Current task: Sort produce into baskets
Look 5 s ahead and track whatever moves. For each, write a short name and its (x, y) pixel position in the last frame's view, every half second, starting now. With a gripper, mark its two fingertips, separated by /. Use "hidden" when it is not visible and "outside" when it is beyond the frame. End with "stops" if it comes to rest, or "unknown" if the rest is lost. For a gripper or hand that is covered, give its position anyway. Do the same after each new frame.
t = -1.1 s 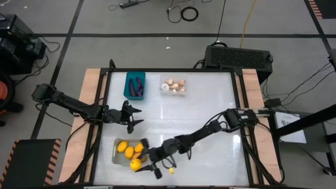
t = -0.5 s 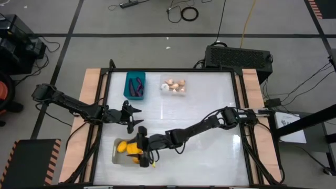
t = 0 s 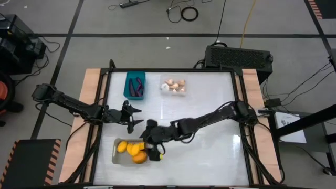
robot's left gripper: (142, 112)/(144, 120) (142, 110)/(144, 119) (143, 111)/(145, 120) (134, 109)/(134, 119) (133, 111)/(132, 121) (134, 114)/(133, 123) (135, 115)/(135, 124) (134, 112)/(135, 120) stops
robot's right gripper: (139, 151)/(139, 139) (166, 134)/(167, 122) (184, 124)/(185, 113) (194, 114)/(196, 104) (204, 106)/(206, 98) (209, 104)/(210, 100) (209, 108)/(209, 107) (207, 111)/(207, 111) stops

